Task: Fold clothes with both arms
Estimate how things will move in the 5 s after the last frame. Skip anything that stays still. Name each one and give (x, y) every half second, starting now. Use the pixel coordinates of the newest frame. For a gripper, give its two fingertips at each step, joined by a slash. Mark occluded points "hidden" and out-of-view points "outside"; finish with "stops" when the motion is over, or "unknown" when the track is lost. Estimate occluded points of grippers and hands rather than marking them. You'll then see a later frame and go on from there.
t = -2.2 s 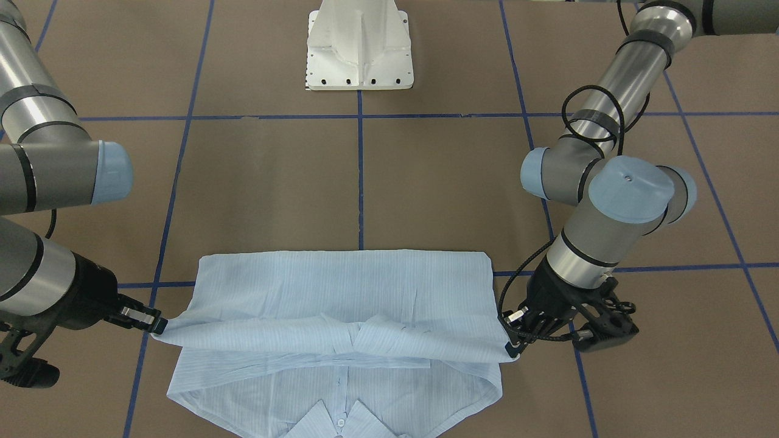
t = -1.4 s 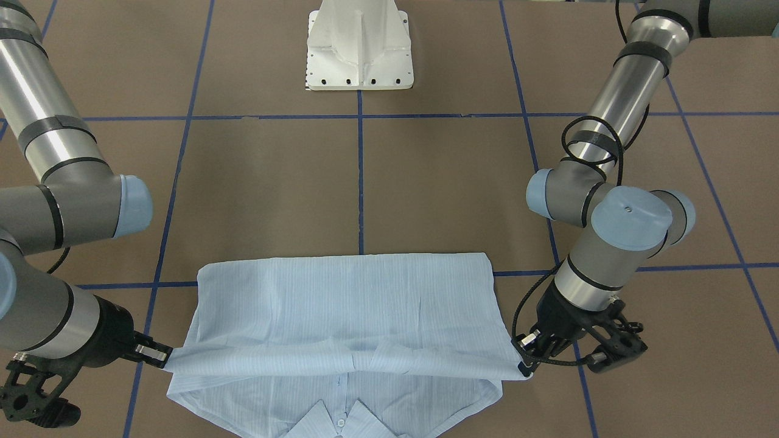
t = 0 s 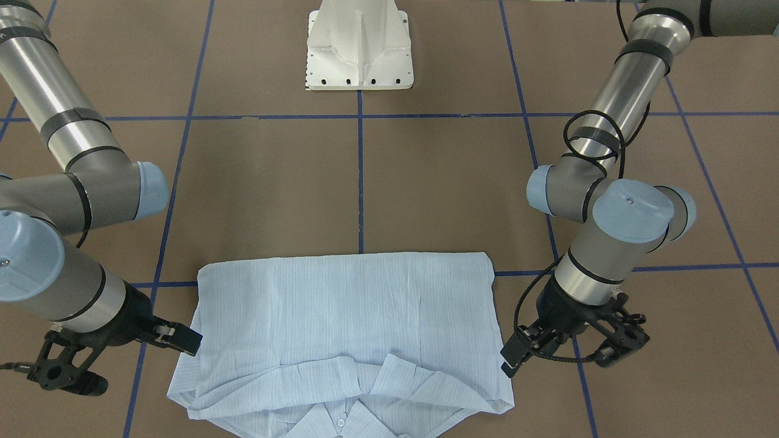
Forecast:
light blue shirt: (343, 344) (343, 344) (343, 344) (343, 344) (338, 337) (311, 297) (284, 258) (268, 225) (264, 198) (259, 172) (258, 165)
robot's left gripper: (543, 355)/(508, 372) (546, 351)/(511, 367) (548, 348)/(514, 364) (551, 345)/(517, 360) (552, 344)/(518, 360) (552, 343)/(518, 358) (557, 333)/(524, 346) (563, 316)/(531, 326) (568, 304)/(536, 312) (521, 275)/(487, 279) (435, 192)/(403, 200)
robot's right gripper: (196, 348)/(148, 336) (214, 297)/(170, 290) (220, 277)/(185, 272) (216, 272)/(203, 270) (211, 269)/(211, 269) (198, 231)/(198, 231) (193, 160)/(193, 160) (218, 63)/(218, 63) (237, 25)/(229, 27) (245, 58)/(209, 64) (229, 111)/(190, 117)

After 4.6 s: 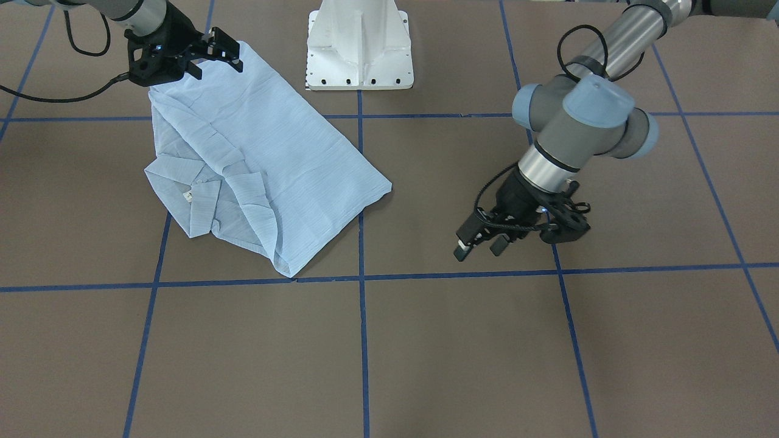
light blue shirt: (258, 165) (258, 165) (258, 165) (258, 165) (258, 165) (258, 165) (267, 175) (300, 210) (332, 244) (354, 268) (355, 269)
robot's left gripper: (497, 258)/(463, 262) (424, 179)/(391, 189) (397, 179)/(366, 191) (394, 182)/(365, 195) (393, 183)/(367, 195) (382, 187)/(372, 191) (384, 200)/(384, 201) (433, 269)/(433, 269) (446, 354)/(446, 354) (439, 381)/(439, 382) (462, 375)/(427, 386)
robot's right gripper: (241, 69)/(204, 76) (227, 124)/(186, 130) (215, 151)/(172, 159) (215, 152)/(172, 161) (215, 153)/(172, 161) (211, 151)/(169, 159) (209, 152)/(166, 160) (207, 153)/(164, 162) (210, 162)/(167, 170) (213, 165)/(170, 173) (220, 167)/(176, 176)

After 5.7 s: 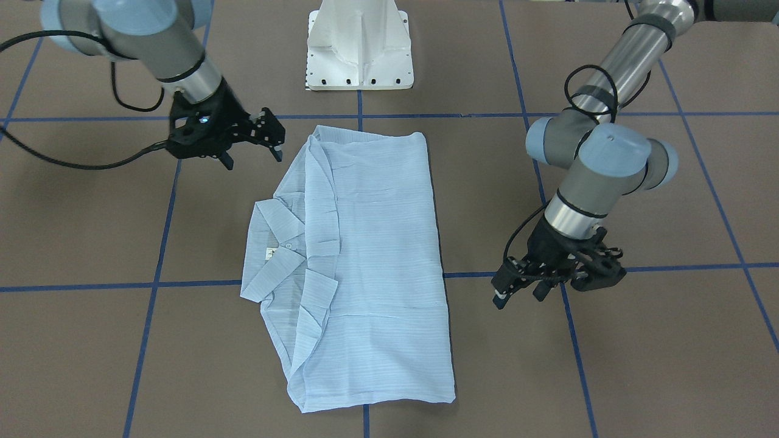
robot's left gripper: (535, 299)/(498, 305) (567, 233)/(531, 237) (571, 224)/(535, 229) (569, 224)/(534, 229) (567, 225)/(531, 229) (560, 223)/(525, 228) (539, 218)/(504, 222) (531, 218)/(496, 221) (516, 209)/(480, 211) (466, 169)/(432, 172) (434, 142)/(401, 146)
robot's right gripper: (282, 159)/(237, 167) (329, 159)/(286, 165) (337, 161)/(297, 168) (334, 163)/(296, 170) (327, 163)/(289, 170) (315, 169)/(276, 176) (264, 176)/(222, 182) (249, 179)/(204, 186) (267, 176)/(220, 185) (274, 157)/(226, 164) (286, 144)/(239, 151)

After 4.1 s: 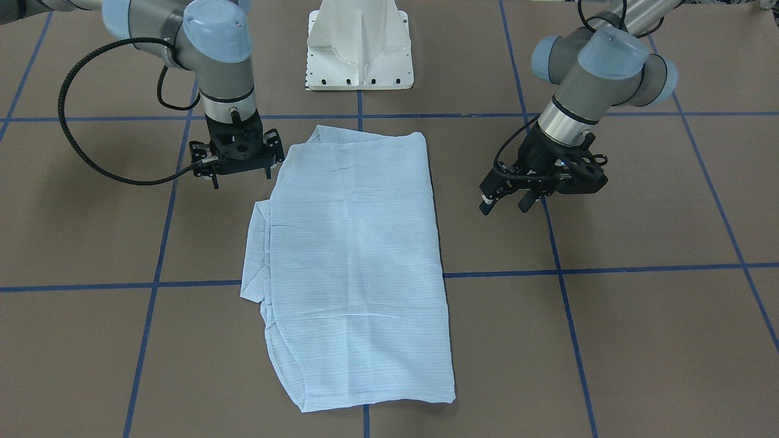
robot's left gripper: (509, 204)/(473, 206) (458, 163)/(425, 166) (433, 141)/(401, 145) (434, 144)/(403, 149) (430, 144)/(403, 148) (426, 142)/(402, 146) (419, 143)/(408, 145) (413, 143)/(413, 143) stops
robot's right gripper: (269, 174)/(221, 183) (276, 154)/(228, 161) (286, 143)/(240, 150) (288, 143)/(242, 149) (288, 142)/(242, 149) (288, 141)/(242, 148) (288, 141)/(242, 148) (293, 139)/(247, 144) (329, 123)/(290, 119) (329, 141)/(299, 122) (328, 153)/(303, 131)

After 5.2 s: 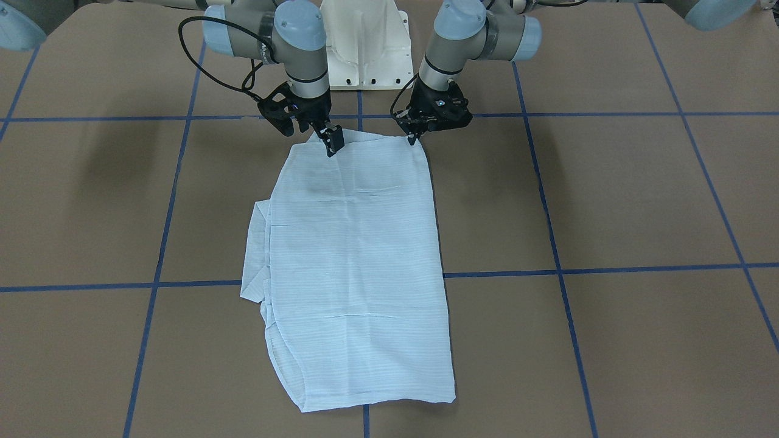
light blue shirt: (355, 270) (355, 270) (355, 270) (355, 269) (355, 269) (354, 267) (352, 257) (349, 231) (351, 206) (354, 183) (358, 160)
robot's left gripper: (411, 143)/(411, 144) (411, 144)/(410, 144) (411, 144)/(411, 144) (412, 145)/(411, 145) (412, 146)/(412, 146) (410, 144)/(410, 144) (407, 133)/(406, 133) (409, 105)/(409, 105) (415, 73)/(414, 73) (426, 32)/(426, 32) (418, 33)/(417, 33)
robot's right gripper: (331, 155)/(306, 132) (334, 152)/(309, 130) (333, 150)/(312, 132) (330, 148)/(316, 135) (325, 143)/(321, 140) (324, 141)/(324, 140) (318, 127)/(317, 127) (320, 102)/(320, 102) (317, 61)/(316, 61) (314, 34)/(314, 33) (313, 53)/(313, 53)

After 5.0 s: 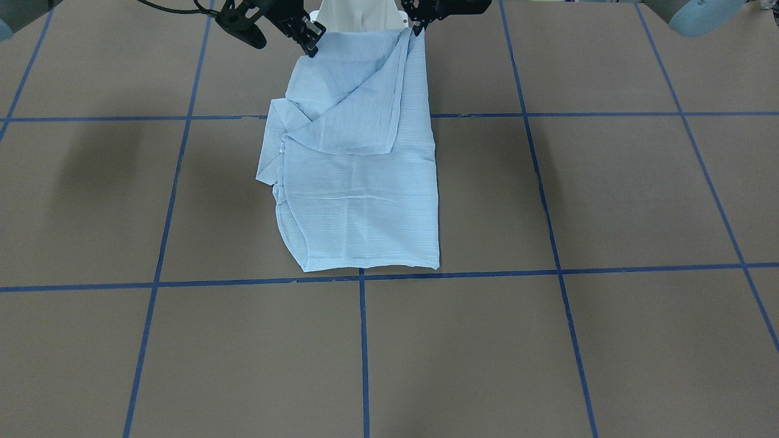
light blue shirt: (358, 158) (358, 171) (358, 183) (358, 195) (358, 204) (357, 206) stops
robot's left gripper: (417, 34)/(417, 34) (418, 51)/(417, 51) (427, 86)/(426, 86) (427, 146)/(427, 146) (427, 200)/(427, 200) (431, 241)/(429, 242) (440, 246)/(423, 249) (465, 243)/(424, 250) (522, 221)/(482, 225) (626, 204)/(581, 205) (758, 185)/(707, 181)
robot's right gripper: (313, 54)/(313, 54) (316, 68)/(316, 68) (303, 107)/(303, 107) (308, 171)/(307, 171) (309, 223)/(309, 223) (309, 243)/(309, 243) (318, 255)/(297, 243) (315, 268)/(276, 248) (215, 286)/(168, 274) (65, 292)/(4, 293) outside

